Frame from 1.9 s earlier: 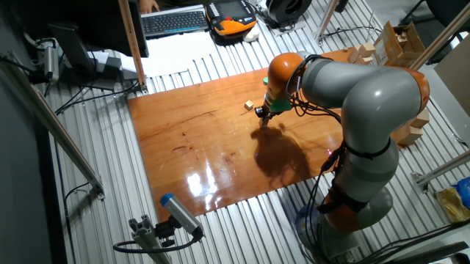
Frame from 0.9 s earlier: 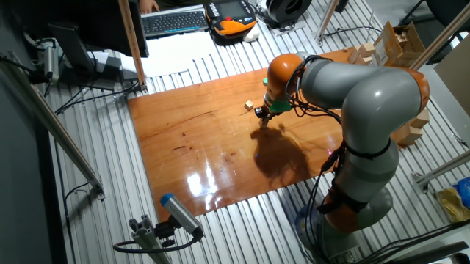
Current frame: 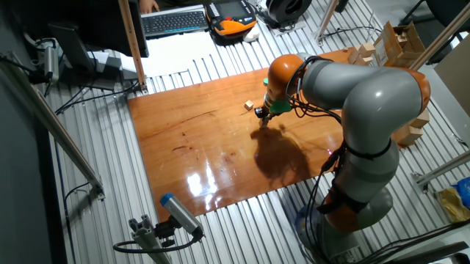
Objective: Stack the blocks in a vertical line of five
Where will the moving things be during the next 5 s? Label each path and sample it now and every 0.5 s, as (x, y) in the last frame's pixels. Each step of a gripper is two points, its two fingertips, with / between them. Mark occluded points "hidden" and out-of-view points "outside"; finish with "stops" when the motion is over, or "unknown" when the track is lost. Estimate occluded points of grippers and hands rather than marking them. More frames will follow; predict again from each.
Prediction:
gripper: (262, 118)/(268, 117) (262, 118)/(268, 117) (262, 118)/(268, 118) (262, 118)/(268, 118) (262, 118)/(268, 118) (261, 118)/(269, 118) (258, 117)/(271, 117) (257, 113)/(272, 112) (256, 105)/(269, 105) (253, 99)/(263, 99) (248, 96)/(258, 97)

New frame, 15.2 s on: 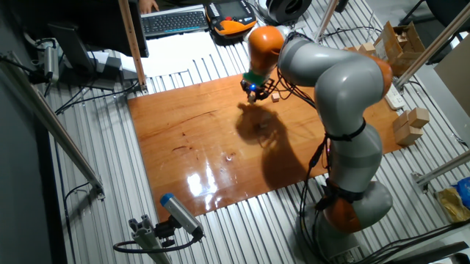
small wooden cube: (251, 98) (254, 99) (257, 99) (261, 100) (262, 102) (263, 104) (264, 106) (265, 108) (266, 110) stops
gripper: (249, 96)/(254, 99) (251, 95)/(257, 97) (255, 95)/(261, 96) (257, 98)/(264, 99) (258, 100)/(265, 100) (260, 102)/(266, 102) (260, 105)/(267, 105) (261, 106)/(267, 105) (262, 108)/(268, 107) stops

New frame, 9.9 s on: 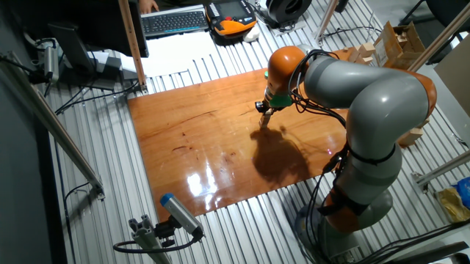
gripper: (263, 113)/(270, 112) (263, 113)/(270, 112) (263, 113)/(270, 112) (263, 113)/(270, 112) (263, 113)/(269, 113) (262, 113)/(271, 113) (261, 112)/(273, 111) (262, 105)/(277, 105) (263, 98)/(274, 97) (263, 93)/(274, 92) (263, 91)/(273, 90)

